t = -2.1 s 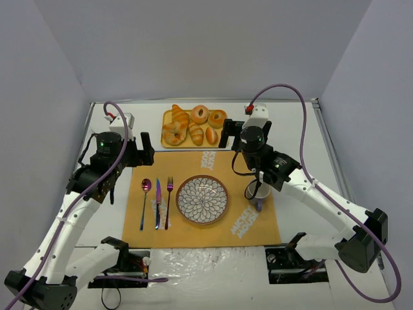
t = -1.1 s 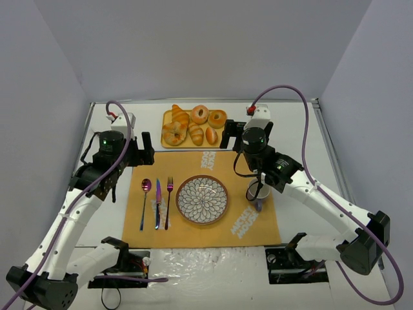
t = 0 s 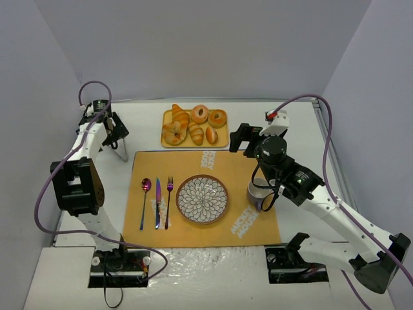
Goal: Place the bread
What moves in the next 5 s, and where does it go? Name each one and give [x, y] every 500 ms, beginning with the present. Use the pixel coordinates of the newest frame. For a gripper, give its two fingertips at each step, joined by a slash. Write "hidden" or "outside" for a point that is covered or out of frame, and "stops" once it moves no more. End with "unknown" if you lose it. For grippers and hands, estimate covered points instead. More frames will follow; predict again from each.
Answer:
metal tongs: [117, 136] [117, 136] [117, 136] [116, 137] [116, 138] [116, 138] [118, 137] [115, 126] [127, 118] [150, 123] [164, 130]
left gripper: [96, 123]/[115, 113] [104, 124]/[123, 114] [104, 127]/[121, 119] [102, 127]/[119, 118] [103, 126]/[118, 118] [104, 126]/[118, 118] [109, 124]/[119, 119] [104, 111]/[114, 106] [116, 100]/[128, 98] [140, 104]/[154, 104] [156, 110]/[168, 111]

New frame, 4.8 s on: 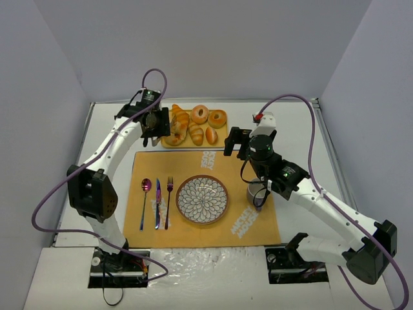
metal tongs: [163, 127] [165, 133] [165, 136] [164, 137] [164, 137] [163, 135] [166, 138] [174, 156] [183, 184] [191, 192] [193, 195]
large round twisted bread: [174, 133] [174, 133] [174, 133] [174, 133] [174, 133] [174, 130] [181, 130] [196, 148] [211, 180] [220, 188] [221, 192]
left gripper: [153, 108]/[166, 108] [158, 114]/[171, 115] [159, 118]/[171, 119] [162, 119]/[169, 120] [162, 119]/[168, 120] [161, 116]/[167, 118] [162, 118]/[169, 120] [168, 137]/[175, 140] [181, 163]/[188, 169] [191, 170]/[196, 175] [194, 172]/[200, 179]
right gripper: [227, 155]/[254, 161] [227, 155]/[254, 161] [226, 155]/[254, 161] [226, 156]/[253, 161] [226, 156]/[253, 161] [226, 155]/[253, 161] [227, 154]/[254, 160] [229, 151]/[256, 156] [229, 147]/[257, 152] stops

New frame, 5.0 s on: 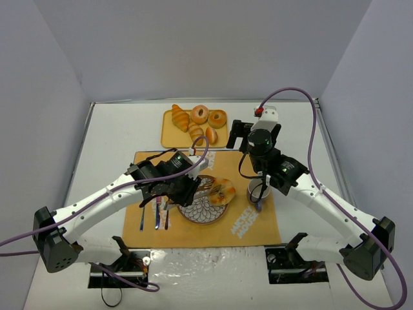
metal tongs: [193, 195] [192, 195] [191, 193] [186, 171] [182, 140] [190, 130] [192, 132] [192, 135] [192, 139] [188, 133] [183, 154]
small croissant: [196, 134] [196, 134] [196, 134] [196, 134] [196, 134] [196, 134] [196, 134] [196, 134] [196, 134] [196, 126] [196, 142]
left gripper: [194, 172]/[200, 179] [192, 170]/[201, 181] [190, 166]/[200, 179] [183, 148]/[195, 158] [178, 123]/[191, 127] [184, 112]/[196, 113] [188, 115]/[200, 117] [188, 119]/[200, 121] [190, 122]/[199, 124] [185, 113]/[193, 115] [177, 133]/[185, 136]

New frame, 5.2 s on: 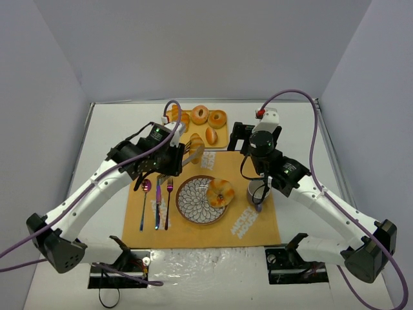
metal tongs: [181, 162] [178, 186] [177, 199] [178, 201] [177, 198] [172, 185] [142, 154] [119, 129] [116, 126] [118, 131] [118, 134]
small croissant: [196, 148] [196, 172] [194, 186] [196, 187] stops
left gripper: [174, 140]/[183, 144] [173, 162]/[181, 168] [173, 174]/[181, 181] [175, 175]/[185, 183] [172, 172]/[185, 181] [162, 164]/[176, 170] [130, 134]/[146, 134] [107, 118]/[121, 112] [108, 113]/[120, 107] [110, 118]/[120, 113] [106, 122]/[122, 115]

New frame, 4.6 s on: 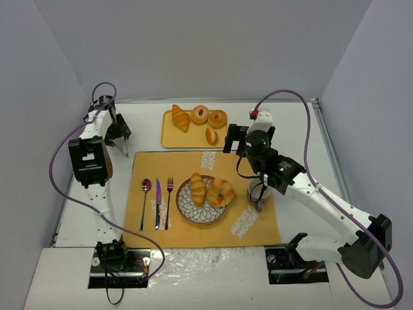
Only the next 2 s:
left gripper: [109, 119]/[120, 114] [105, 123]/[122, 115] [101, 118]/[119, 109] [112, 102]/[136, 98] [135, 119]/[161, 120]

